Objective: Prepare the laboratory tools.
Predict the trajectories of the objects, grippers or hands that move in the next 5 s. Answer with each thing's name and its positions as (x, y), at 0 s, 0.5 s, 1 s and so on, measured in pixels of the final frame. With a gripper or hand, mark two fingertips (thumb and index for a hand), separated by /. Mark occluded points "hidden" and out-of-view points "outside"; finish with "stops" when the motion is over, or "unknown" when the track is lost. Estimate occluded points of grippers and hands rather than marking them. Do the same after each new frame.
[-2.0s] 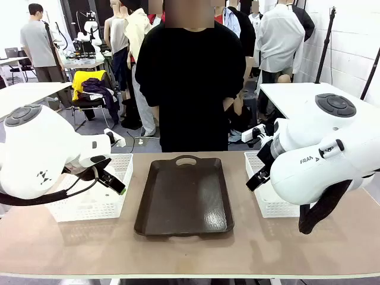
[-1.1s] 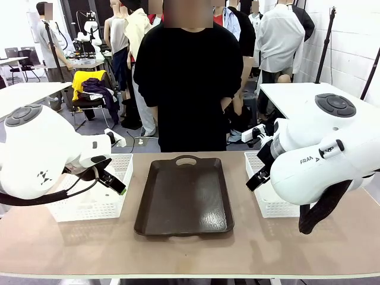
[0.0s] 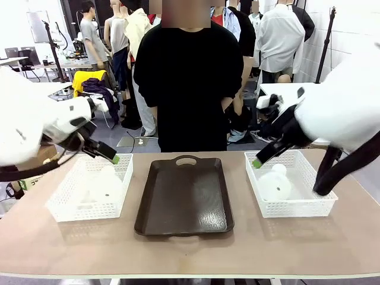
robot's left gripper: (117, 162)/(97, 155) (98, 134)/(88, 143) (88, 136)/(80, 151) (88, 136)/(81, 155) (61, 121)/(61, 147) (46, 106)/(52, 134) stops
robot's right gripper: (274, 156)/(255, 166) (284, 145)/(284, 138) (291, 157)/(298, 141) (292, 151)/(300, 135) (308, 137)/(317, 111) (317, 137)/(326, 109) (319, 145)/(321, 116) stops

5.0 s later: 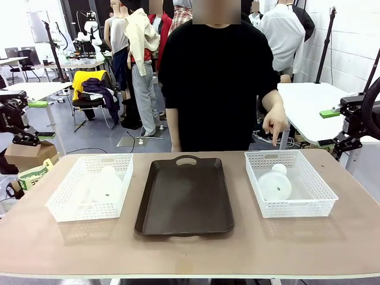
hand on the right: (267, 132)/(274, 145) (268, 130)/(276, 143) (269, 128)/(277, 141) (268, 126)/(276, 139) (266, 126)/(273, 139) (265, 127)/(271, 138) (264, 128)/(271, 139) (260, 132)/(266, 142) (255, 147)/(260, 153) outside outside
robot's right gripper: (319, 144)/(321, 116) (329, 130)/(316, 106) (320, 132)/(293, 120) (317, 151)/(288, 143) (320, 149)/(291, 140) (305, 162)/(277, 156) (296, 168)/(271, 160) (295, 171)/(272, 162) (291, 174)/(267, 167) (292, 176)/(268, 169) (291, 179)/(270, 173)

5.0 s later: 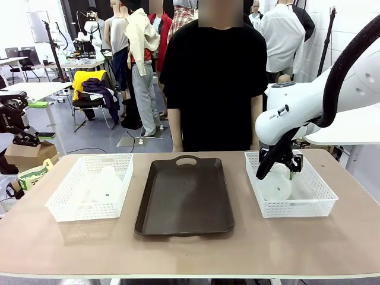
translucent conical flask with white cap: (275, 184) (271, 183) (271, 183) (271, 183) (271, 183) (272, 182) (277, 178) (280, 173) (283, 167) (288, 156) (287, 152)
hand on the left: outside outside outside outside outside outside outside outside outside (183, 154)/(178, 162) (181, 141)/(177, 148)
robot's right gripper: (291, 179)/(270, 173) (287, 181)/(275, 178) (288, 181)/(275, 178) (288, 181)/(275, 178) (288, 181)/(275, 178) (288, 181)/(275, 178) (293, 176)/(280, 172) (297, 173)/(284, 169) (301, 165)/(287, 161) (304, 153)/(289, 148) (301, 142)/(285, 137)

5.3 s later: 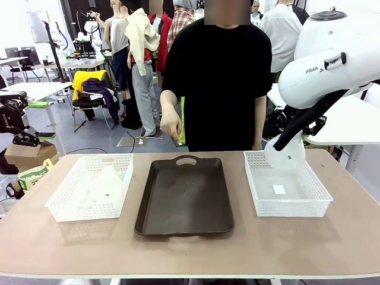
translucent conical flask with white cap: (286, 150) (285, 150) (284, 150) (251, 142) (217, 155) (198, 166) (193, 172) stops
hand on the left: (179, 133)/(177, 140) (180, 140)/(177, 149) (182, 144)/(178, 156) (178, 144)/(174, 155) (171, 142)/(164, 146) (169, 125)/(158, 114) (169, 104)/(155, 78) (167, 105)/(153, 80) (167, 109)/(152, 83) (166, 111)/(154, 84) (161, 121)/(154, 89)
robot's right gripper: (301, 141)/(285, 137) (301, 142)/(286, 137) (298, 141)/(283, 136) (266, 130)/(251, 126) (221, 140)/(206, 138) (206, 162)/(192, 161) stops

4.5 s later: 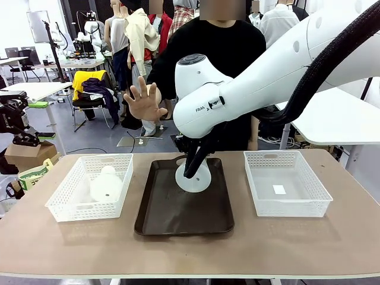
translucent conical flask with white cap: (193, 173) (193, 173) (193, 173) (193, 173) (193, 173) (193, 173) (193, 173) (193, 168) (194, 156) (179, 155) (178, 153)
hand on the left: (166, 111)/(154, 84) (161, 121)/(154, 89) (156, 111)/(158, 128) (153, 125)/(145, 130) (156, 134)/(137, 134) (167, 140)/(153, 151) (169, 141)/(153, 151) (170, 141)/(159, 150) (169, 148)/(166, 154) outside outside
robot's right gripper: (204, 160)/(191, 160) (204, 160)/(191, 160) (204, 160)/(191, 160) (204, 160)/(191, 160) (204, 160)/(191, 160) (204, 160)/(191, 160) (204, 160)/(191, 160) (204, 160)/(190, 159) (190, 143)/(177, 145) (168, 140)/(156, 142) (166, 139)/(155, 141)

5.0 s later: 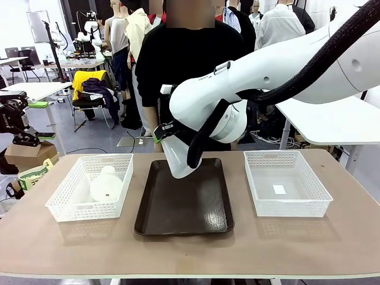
translucent conical flask with white cap: (178, 153) (172, 155) (173, 155) (174, 157) (174, 158) (173, 157) (172, 157) (172, 160) (175, 163) stops
robot's right gripper: (166, 139)/(155, 141) (159, 142)/(150, 146) (157, 139)/(152, 146) (159, 142)/(155, 149) (157, 143)/(154, 150) (157, 135)/(154, 141) (160, 139)/(156, 145) (159, 143)/(155, 148) (162, 144)/(157, 151) (168, 145)/(161, 154) (179, 144)/(168, 154)

